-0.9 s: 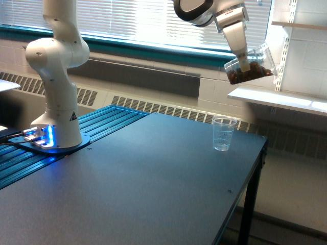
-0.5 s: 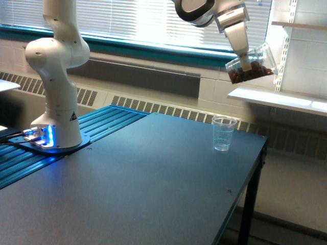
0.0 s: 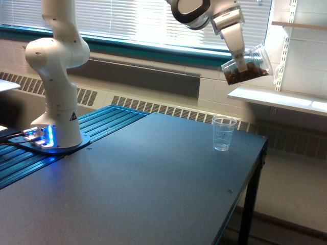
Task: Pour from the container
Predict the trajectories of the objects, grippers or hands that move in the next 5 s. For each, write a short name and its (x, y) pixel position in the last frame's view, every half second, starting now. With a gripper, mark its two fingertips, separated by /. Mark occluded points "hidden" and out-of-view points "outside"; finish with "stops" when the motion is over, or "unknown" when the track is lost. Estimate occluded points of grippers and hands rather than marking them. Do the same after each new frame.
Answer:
clear plastic cup: (247, 65) (238, 66) (228, 67) (220, 70) (213, 77) (209, 85) (206, 94) (206, 96) (207, 97) stops
dark brown beans: (246, 74) (236, 75) (227, 75) (218, 78) (212, 85) (208, 92) (205, 101) (205, 103) (206, 105) (207, 106) (207, 109)
gripper: (242, 71)/(242, 71) (231, 71)/(231, 71) (222, 72)/(222, 72) (216, 74)/(216, 74) (210, 81)/(209, 81) (206, 89)/(206, 89) (203, 97)/(202, 97) (204, 99)/(203, 99) (205, 100)/(204, 100) stops

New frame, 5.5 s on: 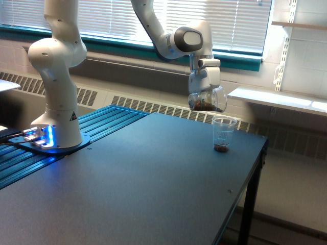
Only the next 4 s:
dark brown beans: (208, 111) (209, 114) (210, 117) (213, 121) (216, 128) (220, 135) (221, 139) (222, 142) (222, 143)
gripper: (205, 102)/(204, 102) (205, 103)/(204, 103) (206, 103)/(205, 103) (208, 102)/(207, 102) (208, 101)/(207, 101) (209, 100)/(208, 100) (210, 99)/(209, 99) (209, 97)/(208, 98) (210, 96)/(209, 96)

